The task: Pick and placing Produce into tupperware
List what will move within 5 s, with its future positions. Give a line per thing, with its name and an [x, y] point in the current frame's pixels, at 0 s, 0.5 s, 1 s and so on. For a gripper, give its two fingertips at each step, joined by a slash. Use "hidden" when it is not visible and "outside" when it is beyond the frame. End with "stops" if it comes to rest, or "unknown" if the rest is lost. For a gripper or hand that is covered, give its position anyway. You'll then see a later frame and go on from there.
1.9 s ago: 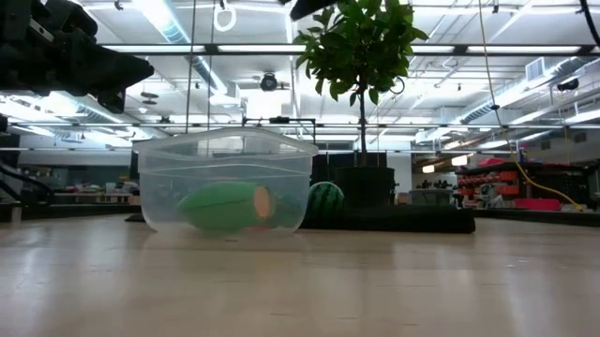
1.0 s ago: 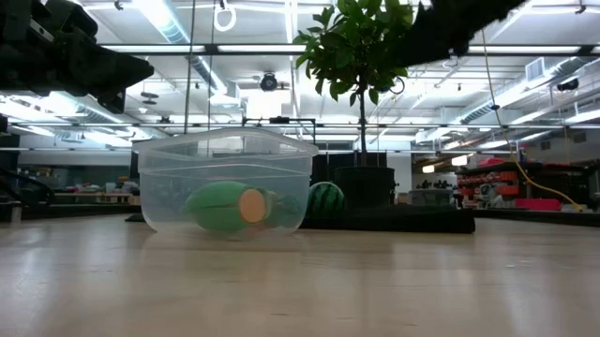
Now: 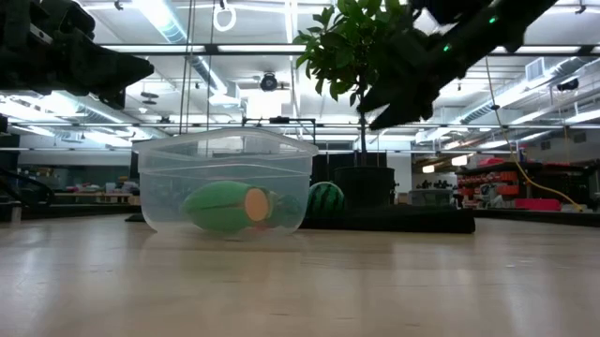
striped toy watermelon: [325, 200] [325, 200] [325, 200] [325, 200] [325, 200] [325, 200] [325, 200] [326, 200] [327, 199] [314, 179] [298, 148]
robot's right gripper: [356, 113]/[370, 130] [324, 151]/[332, 154] [327, 176]/[331, 175] [317, 195]/[318, 189] [324, 205]/[326, 200] [320, 209]/[322, 205] [320, 210]/[321, 206] [320, 209]/[321, 206] [322, 208]/[323, 206] [311, 185]/[312, 185] [294, 149]/[294, 151]

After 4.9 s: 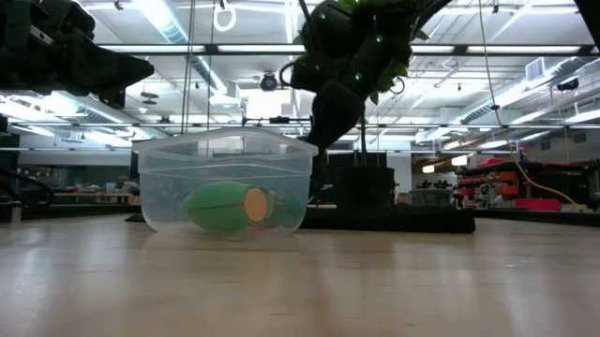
striped toy watermelon: [302, 157] [282, 109] [265, 82] [255, 81] [248, 103] [243, 122] [245, 125] [263, 157] [268, 169] stops
green toy corn cob: [228, 207] [228, 207] [228, 207] [228, 207] [228, 207] [228, 207] [228, 207] [224, 206] [217, 206] stops
robot's right gripper: [300, 160]/[301, 161] [277, 106]/[276, 114] [258, 75]/[258, 86] [245, 72]/[248, 88] [243, 85]/[248, 103] [231, 119]/[236, 136] [232, 119]/[238, 137] [235, 120]/[241, 141] [230, 101]/[236, 120] [263, 43]/[263, 65] [304, 55]/[302, 71]

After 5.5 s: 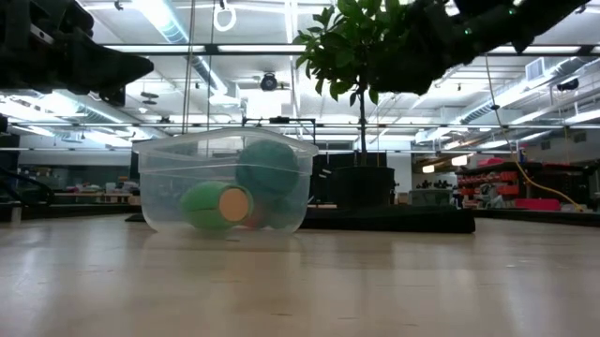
robot's left gripper: [151, 67]/[148, 64] [151, 66]/[149, 64] [151, 66]/[149, 64] [150, 65]/[150, 65] [153, 50]/[151, 48] [155, 41]/[152, 38] outside outside [153, 59]/[142, 46] [162, 53]/[148, 35] outside
robot's right gripper: [370, 74]/[370, 89] [358, 88]/[360, 101] [354, 88]/[359, 102] [350, 79]/[356, 94] [348, 69]/[354, 85] [349, 55]/[352, 75] [349, 54]/[352, 74] [350, 60]/[353, 78] [350, 60]/[353, 78] [351, 62]/[354, 79] [352, 67]/[356, 87]

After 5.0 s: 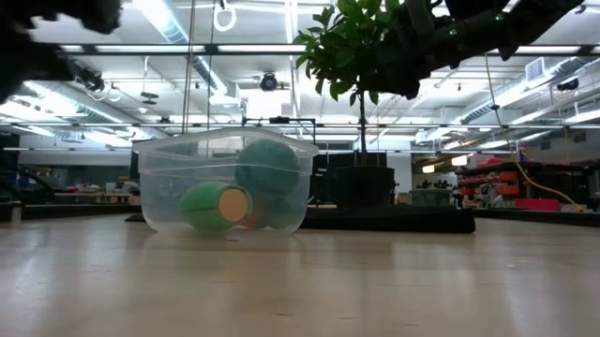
robot's right gripper: [352, 67]/[356, 87] [357, 80]/[361, 100] [360, 86]/[364, 105] [360, 86]/[364, 105] [362, 92]/[366, 109] stops

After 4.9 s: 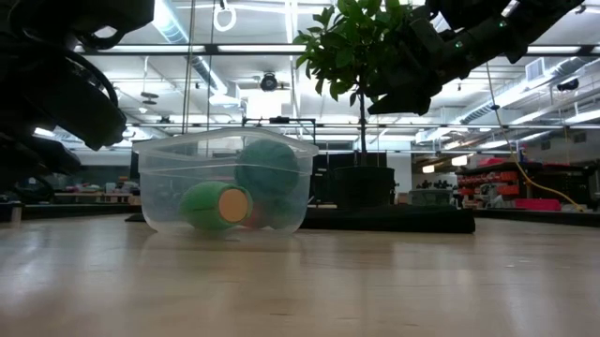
pinkish red toy fruit: hidden hidden [0, 183] [56, 110] [140, 119] [209, 134] [218, 142] [211, 176] [205, 193] [202, 199] [202, 199]
robot's left gripper: outside outside outside [68, 140]/[20, 121] [180, 115]/[160, 100] [218, 154]/[202, 145] [226, 162]/[208, 150] [235, 171]/[214, 156] [234, 164]/[217, 152] [249, 122]/[240, 116] [240, 136]/[241, 131]

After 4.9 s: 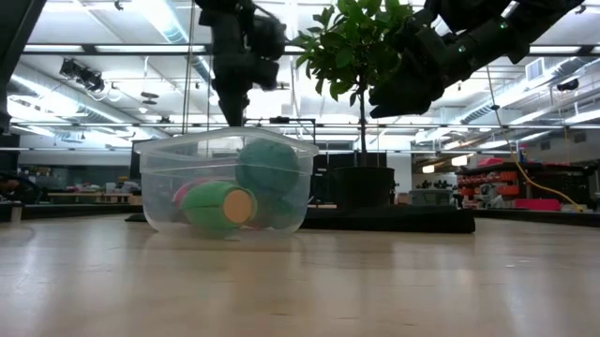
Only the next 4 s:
robot's left gripper: [239, 135]/[238, 129] [245, 134]/[246, 124] [245, 132]/[238, 129] [235, 156]/[232, 150] [227, 168]/[234, 160] [221, 173]/[230, 170] [231, 173]/[221, 169] [242, 171]/[216, 172] [239, 182]/[211, 183]
robot's right gripper: [369, 103]/[370, 116] [370, 105]/[371, 116] [374, 112]/[373, 120] [376, 115]/[374, 122] [376, 119]/[375, 125] [376, 120]/[376, 126] [376, 124]/[377, 128] [379, 127]/[379, 132] [381, 132]/[382, 136]

